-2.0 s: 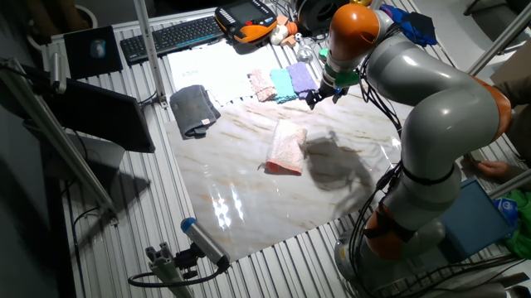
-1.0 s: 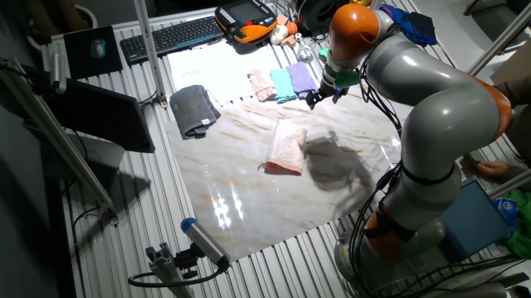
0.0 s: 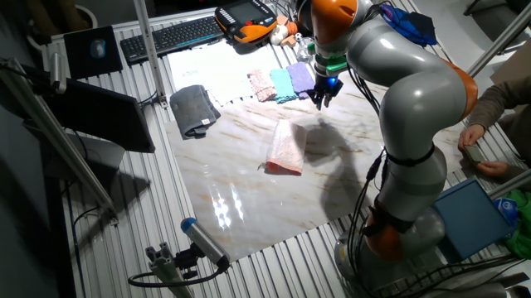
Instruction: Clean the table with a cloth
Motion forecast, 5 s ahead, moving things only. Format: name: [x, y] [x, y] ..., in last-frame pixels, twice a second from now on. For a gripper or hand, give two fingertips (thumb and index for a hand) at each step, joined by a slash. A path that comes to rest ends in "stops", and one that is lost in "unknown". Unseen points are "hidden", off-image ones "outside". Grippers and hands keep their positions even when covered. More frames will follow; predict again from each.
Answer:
human hand on the left: outside outside outside [68, 43]/[58, 46] [87, 39]/[80, 44] [127, 29]/[123, 34] [136, 28]/[133, 33] stops
gripper: [317, 108]/[325, 105] [321, 107]/[322, 106] [321, 106]/[321, 106] [321, 106]/[321, 106] [321, 106]/[321, 106] [321, 106]/[321, 106] [321, 107]/[321, 107] [321, 106]/[321, 106] [321, 107]/[321, 107] [320, 107]/[321, 107] [303, 117]/[310, 116]

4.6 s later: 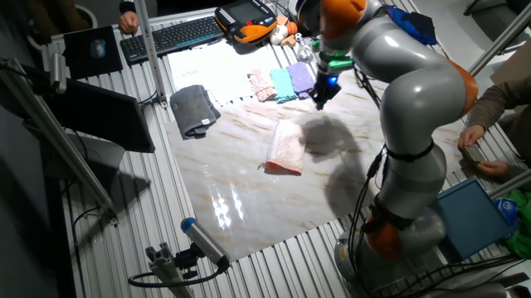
pink and white cloth: [286, 148] [286, 148] [286, 148] [286, 148] [286, 149] [285, 149] [287, 144] [294, 138] [302, 133] [310, 128] [319, 126]
gripper: [317, 108]/[319, 108] [300, 120]/[307, 119] [284, 130]/[295, 130] [277, 133]/[293, 134] [275, 137]/[291, 137] [275, 141]/[288, 141] [279, 138]/[286, 137] [286, 131]/[290, 130] [292, 125]/[296, 123] [301, 120]/[305, 119] [311, 118]/[314, 116]

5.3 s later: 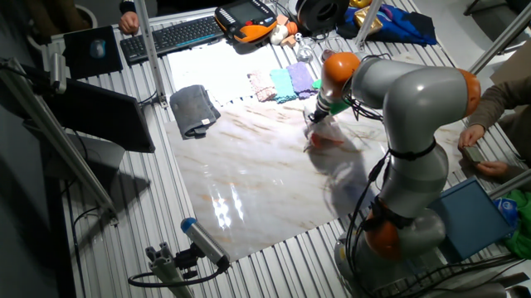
pink and white cloth: [324, 127] [331, 129] [333, 132] [325, 130] [314, 135] [303, 142] [308, 139] [322, 135] [335, 135] [340, 137] [339, 137]
gripper: [316, 120]/[319, 118] [324, 122]/[327, 120] [324, 125]/[327, 123] [313, 124]/[317, 122] [304, 128]/[308, 127] [295, 136]/[299, 135] [303, 130]/[307, 129] [314, 127]/[317, 125] [327, 126]/[330, 124] [332, 128]/[336, 126] [330, 123]/[335, 122]

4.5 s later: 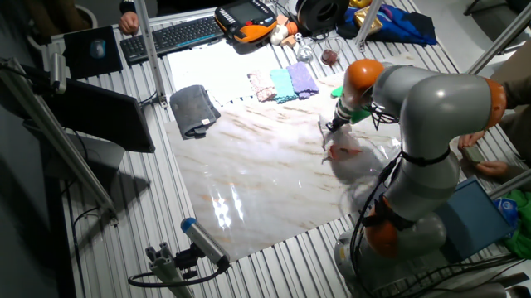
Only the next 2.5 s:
human hand on the left: [138, 28]/[134, 33] [138, 28]/[134, 33] [138, 28]/[134, 33] [138, 28]/[134, 33] [151, 24]/[146, 30] [170, 18]/[164, 25]
gripper: [332, 129]/[335, 127] [332, 124]/[335, 123] [323, 121]/[333, 119] [317, 118]/[323, 117] [311, 117]/[311, 117] [300, 126]/[300, 126]

